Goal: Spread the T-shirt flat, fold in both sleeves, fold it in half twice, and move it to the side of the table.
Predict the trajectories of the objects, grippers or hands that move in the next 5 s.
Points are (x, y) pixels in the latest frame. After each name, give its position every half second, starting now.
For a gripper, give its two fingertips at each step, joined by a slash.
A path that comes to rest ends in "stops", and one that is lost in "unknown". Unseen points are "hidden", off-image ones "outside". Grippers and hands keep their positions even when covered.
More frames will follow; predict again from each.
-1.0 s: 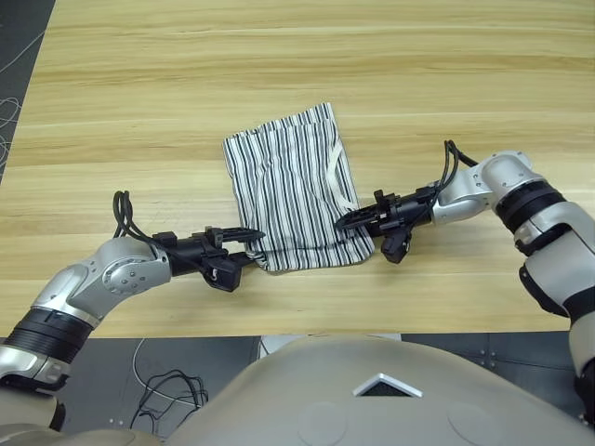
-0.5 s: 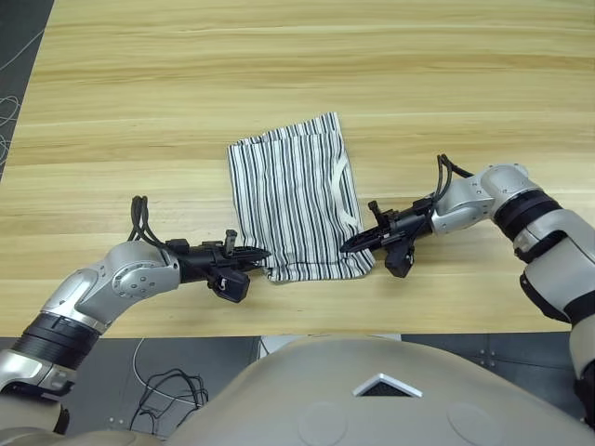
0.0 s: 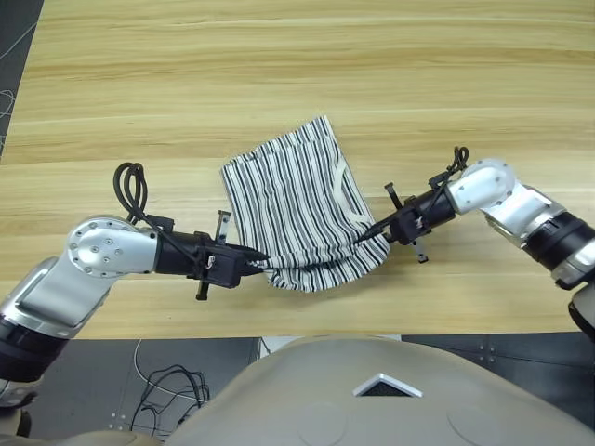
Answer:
black and white striped garment: (299, 211) (317, 229) (319, 220) (308, 208) (301, 201) (302, 186) (382, 153) (531, 124) stops
left gripper: (270, 257)/(266, 269) (264, 259)/(261, 273) (258, 211)/(257, 226) (251, 179)/(251, 192) (246, 160)/(249, 176) (239, 141)/(245, 158) (218, 103)/(231, 112) (192, 47)/(213, 48) (190, 33)/(221, 39) (188, 19)/(229, 30) (187, 8)/(236, 22)
right gripper: (354, 242)/(359, 245) (364, 232)/(371, 240) (363, 196)/(367, 208) (353, 165)/(351, 179) (326, 143)/(323, 160) (305, 141)/(303, 159) (383, 127)/(377, 139) (539, 66)/(520, 71) (490, 59)/(468, 71) (441, 53)/(417, 71) (403, 47)/(376, 71)

